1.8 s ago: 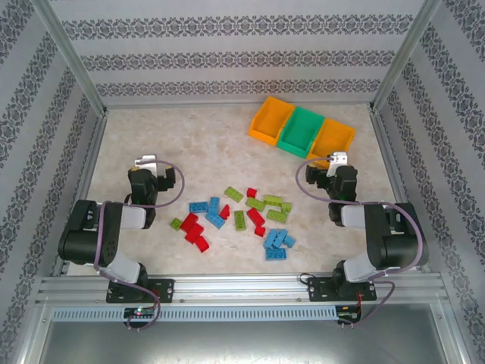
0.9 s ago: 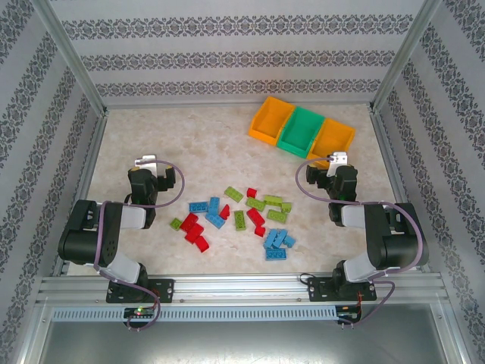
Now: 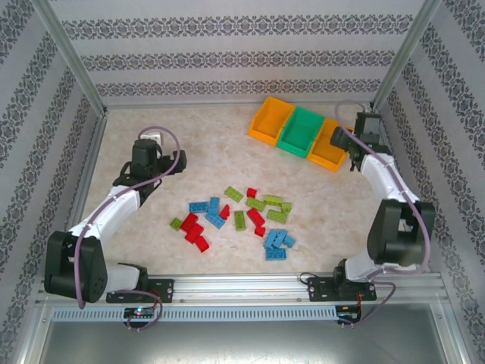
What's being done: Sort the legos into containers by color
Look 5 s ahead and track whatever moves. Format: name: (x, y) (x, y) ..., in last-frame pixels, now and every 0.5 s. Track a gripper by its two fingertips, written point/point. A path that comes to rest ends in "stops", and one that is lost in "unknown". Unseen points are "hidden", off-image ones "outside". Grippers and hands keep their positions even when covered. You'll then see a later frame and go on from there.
orange bin: (271, 121) (271, 121) (246, 137) (221, 153) (209, 160) stops
green bin: (301, 132) (301, 132) (278, 142) (254, 152) (243, 157) stops
orange bin: (331, 144) (331, 144) (309, 148) (287, 153) (277, 155) stops
long green lego brick: (273, 200) (273, 200) (273, 200) (273, 200) (273, 200) hidden hidden hidden hidden hidden (277, 149)
robot's left gripper: (153, 157)/(180, 154) (176, 167)/(202, 166) (172, 167)/(198, 166) (167, 168)/(193, 167) (164, 173)/(190, 171) (164, 175)/(190, 173) (164, 176)/(191, 173) (164, 178)/(190, 175) (164, 179)/(190, 176) (164, 180)/(190, 177) (160, 185)/(186, 180)
robot's right gripper: (339, 136)/(361, 144) (337, 155)/(354, 162) (335, 153)/(338, 153) (298, 157)/(302, 156) (287, 156)/(307, 154) (263, 203)/(277, 189) (267, 209)/(276, 197) (268, 205)/(278, 193) (270, 206)/(279, 195) (273, 202)/(278, 197) (278, 164)/(284, 161)

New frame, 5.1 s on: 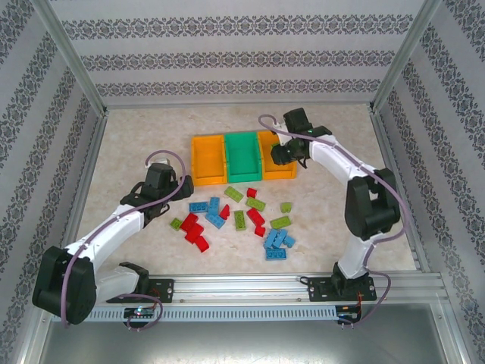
long green lego brick: (277, 149) (280, 164) stops
robot's left gripper: (160, 187)/(186, 182) (170, 196)/(195, 190) (205, 196)/(226, 198) (204, 202)/(221, 204) (204, 205)/(220, 207) (208, 205)/(216, 206) (208, 194)/(216, 194) (205, 198)/(213, 199) (202, 204)/(212, 205) (204, 204)/(215, 205) (207, 205)/(215, 206)
robot's right gripper: (276, 158)/(283, 156) (273, 159)/(287, 157) (274, 157)/(292, 157) (289, 162)/(307, 165) (289, 162)/(307, 164) (290, 164)/(308, 167) (290, 168)/(308, 170) (289, 173)/(308, 175) stops

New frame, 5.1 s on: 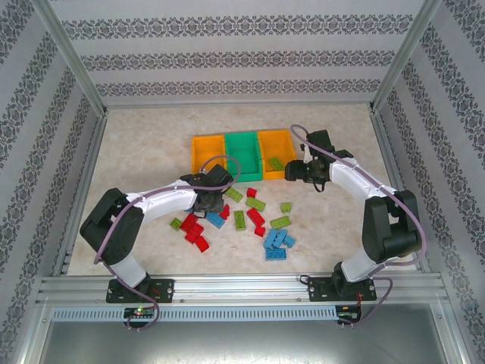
small green lego brick: (286, 207) (286, 207) (286, 207) (286, 207) (286, 207) (284, 204) (278, 187) (271, 170) stops
robot's left gripper: (207, 205)/(215, 205) (204, 165)/(213, 165) (203, 161)/(212, 161) (200, 164)/(221, 162) (197, 166)/(223, 164) (201, 164)/(226, 164) (194, 169)/(220, 169) (186, 188)/(211, 187) (212, 203)/(230, 209) (222, 207)/(233, 214) (222, 210)/(231, 215)
robot's right gripper: (289, 175)/(308, 177) (281, 181)/(300, 181) (287, 194)/(306, 195) (287, 204)/(306, 207) (278, 207)/(296, 208) (281, 206)/(289, 206) (277, 171)/(285, 171) (271, 154)/(282, 155) (270, 154)/(285, 155) (276, 156)/(293, 157) (280, 159)/(296, 160)

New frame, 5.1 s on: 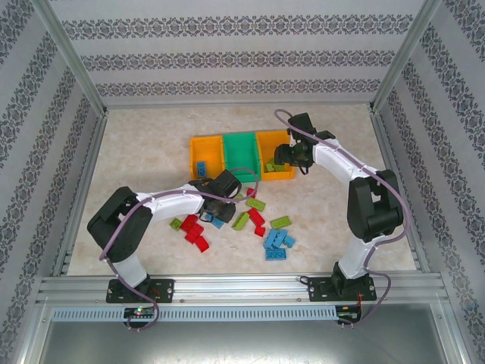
robot's left gripper: (224, 211)/(229, 214) (232, 187)/(236, 189) (236, 149)/(241, 149) (231, 152)/(250, 153) (224, 152)/(248, 148) (217, 158)/(241, 150) (210, 159)/(234, 152) (199, 173)/(224, 167) (196, 178)/(221, 173) stops
robot's right gripper: (280, 160)/(296, 161) (283, 169)/(299, 169) (263, 185)/(278, 181) (247, 195)/(260, 187) (245, 196)/(256, 189) (249, 194)/(253, 191) (245, 177)/(249, 175) (242, 167)/(251, 164) (246, 199)/(258, 192) stops

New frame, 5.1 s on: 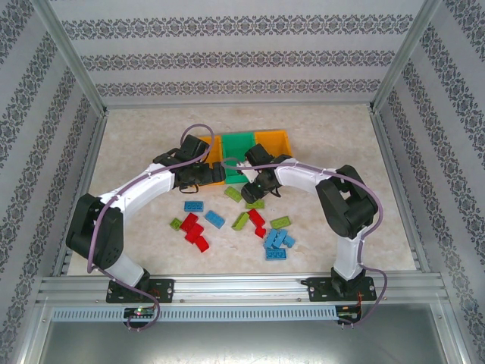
robot's left gripper: (194, 180)/(219, 175) (194, 182)/(219, 177) (194, 183)/(219, 178) (194, 182)/(219, 177) (190, 184)/(215, 179) (201, 195)/(227, 191) (216, 197)/(240, 191) (211, 196)/(236, 191) (199, 194)/(224, 188) (188, 195)/(212, 187) (185, 202)/(210, 193)
robot's right gripper: (248, 197)/(258, 190) (250, 196)/(256, 192) (249, 198)/(258, 192) (250, 196)/(256, 192) (244, 170)/(250, 167) (238, 160)/(252, 158) (248, 159)/(265, 156) (257, 197)/(269, 184) (249, 221)/(256, 203) (247, 240)/(248, 219) (241, 234)/(240, 213)

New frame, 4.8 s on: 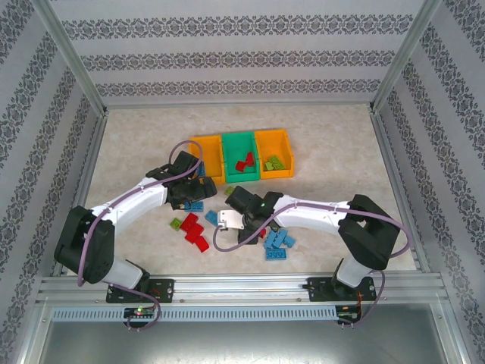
robot's left gripper: (186, 201)/(210, 192) (182, 203)/(206, 194) (181, 203)/(205, 193) (180, 203)/(205, 193) (178, 198)/(202, 188) (173, 203)/(198, 192) (173, 203)/(198, 193) (169, 207)/(193, 195) (163, 218)/(187, 205) stops
robot's right gripper: (243, 237)/(243, 216) (240, 235)/(238, 216) (239, 233)/(238, 225) (228, 220)/(229, 213) (240, 189)/(242, 183) (263, 139)/(268, 136) (265, 142)/(281, 137) (245, 166)/(262, 157) (234, 200)/(248, 191) (231, 200)/(242, 192) (233, 199)/(238, 194)

